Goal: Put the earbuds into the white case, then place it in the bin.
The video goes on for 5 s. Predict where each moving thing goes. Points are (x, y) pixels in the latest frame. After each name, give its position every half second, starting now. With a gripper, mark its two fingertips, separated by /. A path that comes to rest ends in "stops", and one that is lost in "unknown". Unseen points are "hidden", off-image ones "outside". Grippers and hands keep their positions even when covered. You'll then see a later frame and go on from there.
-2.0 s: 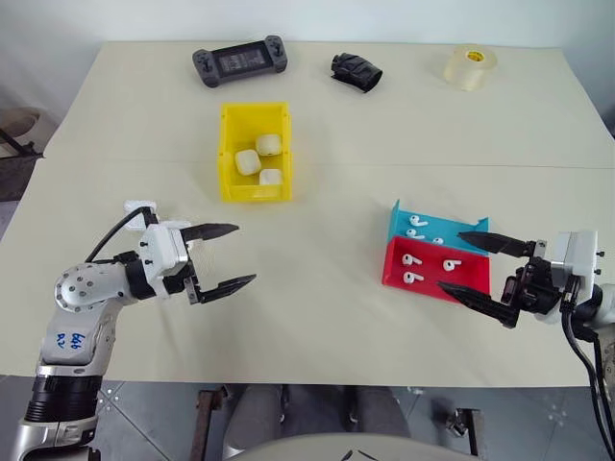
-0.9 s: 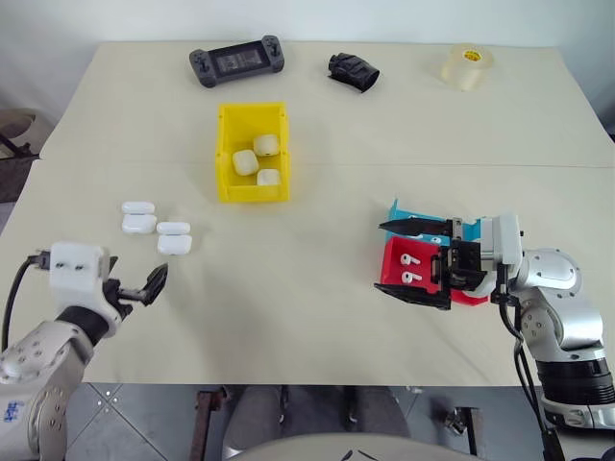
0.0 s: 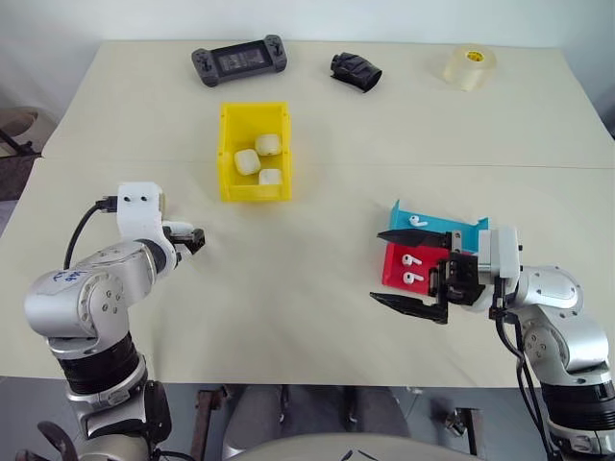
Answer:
white earbud charging case: (175, 239) (175, 239) (179, 237) (227, 243) (293, 259) (358, 257) (368, 268) (361, 277) (364, 280) (359, 279) (345, 273)
left gripper: (154, 236)/(200, 236) (155, 242)/(198, 243) (160, 244)/(196, 245) (216, 240)/(241, 260) (290, 250)/(304, 287) (354, 241)/(369, 291) (363, 249)/(378, 304) (357, 256)/(372, 313) (360, 258)/(374, 317) (355, 256)/(368, 315) (342, 252)/(355, 307)
right gripper: (377, 235)/(369, 294) (378, 233)/(367, 291) (377, 232)/(366, 289) (402, 232)/(389, 287) (446, 234)/(426, 289) (535, 274)/(504, 325) (530, 276)/(505, 325) (465, 258)/(458, 307) (453, 255)/(454, 298) (447, 260)/(449, 286) (423, 259)/(426, 281)

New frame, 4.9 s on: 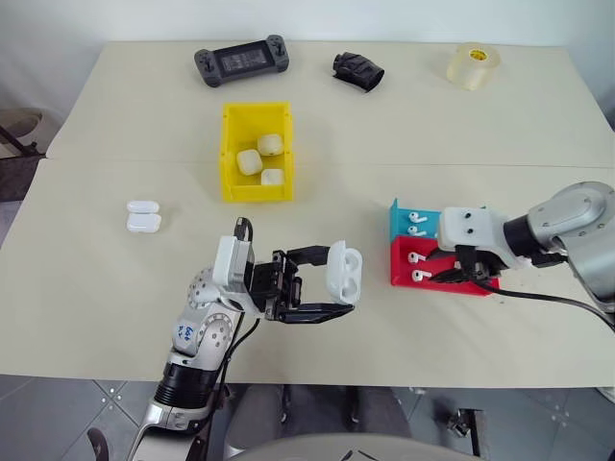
white earbud: (420, 276) (421, 277) hidden hidden (434, 277) stops
right gripper: (426, 257)/(429, 279) (413, 266)/(414, 288) (414, 271)/(415, 286) (418, 272)/(418, 284) (426, 261)/(427, 291) (420, 244)/(421, 277) (410, 248)/(411, 278) (411, 252)/(410, 281) (415, 254)/(415, 281) (418, 257)/(417, 271) (410, 252)/(407, 264)

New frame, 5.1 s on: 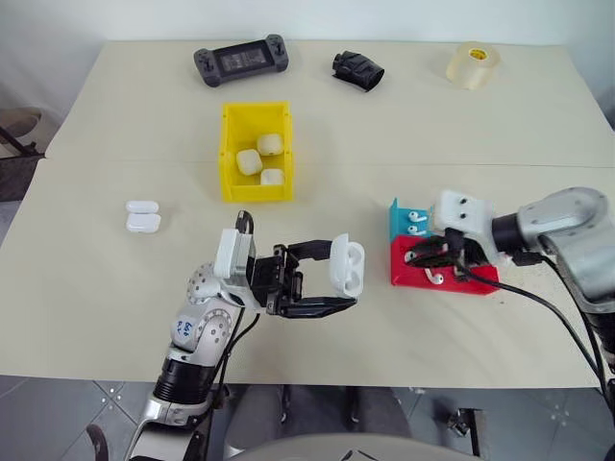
white earbud charging case: (347, 266) (355, 256) (363, 245) (370, 236) (369, 231) (365, 230) (367, 232) (365, 231) (362, 229) (361, 229) (359, 237)
white earbud: (412, 256) (403, 235) (393, 213) (389, 197) (405, 181) (383, 206) (389, 216) (389, 221) (384, 217) (379, 213) (374, 220)
left gripper: (344, 248)/(357, 302) (351, 240)/(365, 293) (358, 233)/(373, 284) (364, 227)/(380, 277) (362, 223)/(378, 269) (360, 222)/(377, 268) (362, 224)/(376, 269) (360, 224)/(375, 268) (357, 222)/(373, 264) (356, 222)/(372, 265) (355, 228)/(370, 272)
right gripper: (408, 251)/(405, 263) (400, 227)/(394, 240) (391, 203)/(383, 217) (389, 185)/(378, 200) (405, 171)/(391, 185) (384, 194)/(373, 208) (391, 204)/(379, 219) (393, 210)/(380, 226) (387, 205)/(375, 222) (382, 201)/(370, 219) (414, 209)/(396, 234)

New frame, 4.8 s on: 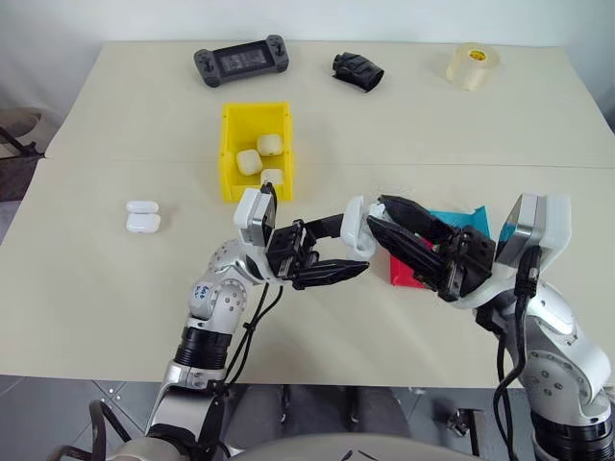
white earbud charging case: (358, 229) (360, 249) (361, 268) (358, 269) (354, 266) (352, 265) (351, 264) (351, 262) (351, 254) (353, 244) (358, 233)
white earbud: (375, 210) (373, 235) (371, 258) (366, 259) (361, 256) (359, 254) (357, 253) (357, 251) (357, 244) (360, 233) (365, 223)
white earbud: hidden hidden (416, 217) (416, 217) (416, 217) (416, 217) (415, 216) (414, 213) (424, 202) (425, 198) (416, 200)
left gripper: (355, 222)/(370, 264) (355, 237)/(369, 284) (356, 252)/(368, 303) (353, 254)/(366, 302) (351, 253)/(364, 298) (349, 252)/(362, 296) (348, 250)/(361, 295) (347, 249)/(360, 293) (347, 241)/(360, 285) (349, 231)/(363, 275) (354, 223)/(368, 265)
right gripper: (380, 197)/(367, 218) (466, 228)/(439, 258) (533, 244)/(496, 282) (485, 202)/(460, 242) (432, 190)/(419, 226) (415, 197)/(408, 225) (412, 204)/(409, 222) (411, 206)/(409, 218) (421, 196)/(417, 209) (425, 191)/(416, 205) (418, 195)/(406, 206)

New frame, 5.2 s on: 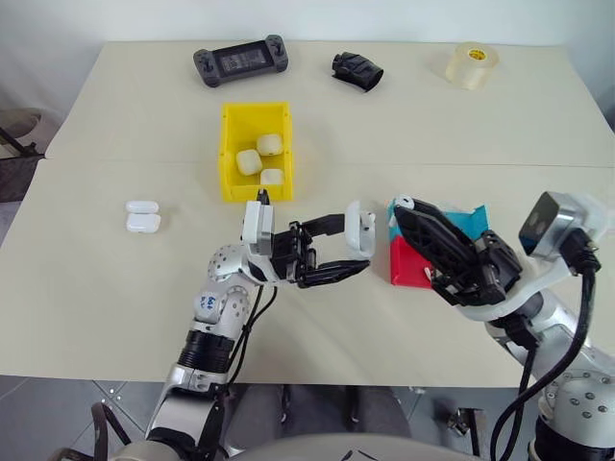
white earbud charging case: (359, 230) (361, 229) (362, 229) (364, 230) (362, 229) (359, 243) (356, 257) (333, 220) (275, 162) (259, 123) (248, 148)
white earbud: (404, 203) (388, 216) (375, 228) (377, 232) (376, 235) hidden hidden hidden hidden hidden hidden
left gripper: (356, 221)/(371, 262) (357, 220)/(372, 261) (358, 220)/(373, 259) (360, 221)/(375, 260) (358, 221)/(373, 259) (357, 230)/(365, 269) (356, 239)/(357, 279) (326, 206)/(338, 240) (259, 157)/(289, 178) (242, 122)/(277, 135) (254, 147)/(287, 186)
right gripper: (407, 198)/(394, 208) (391, 211)/(379, 222) (378, 223)/(367, 232) (381, 228)/(369, 238) (380, 230)/(369, 242) (381, 235)/(374, 244) (381, 240)/(379, 246) (393, 253)/(389, 263) (429, 247)/(411, 277) (449, 229)/(417, 268) (443, 227)/(412, 267)

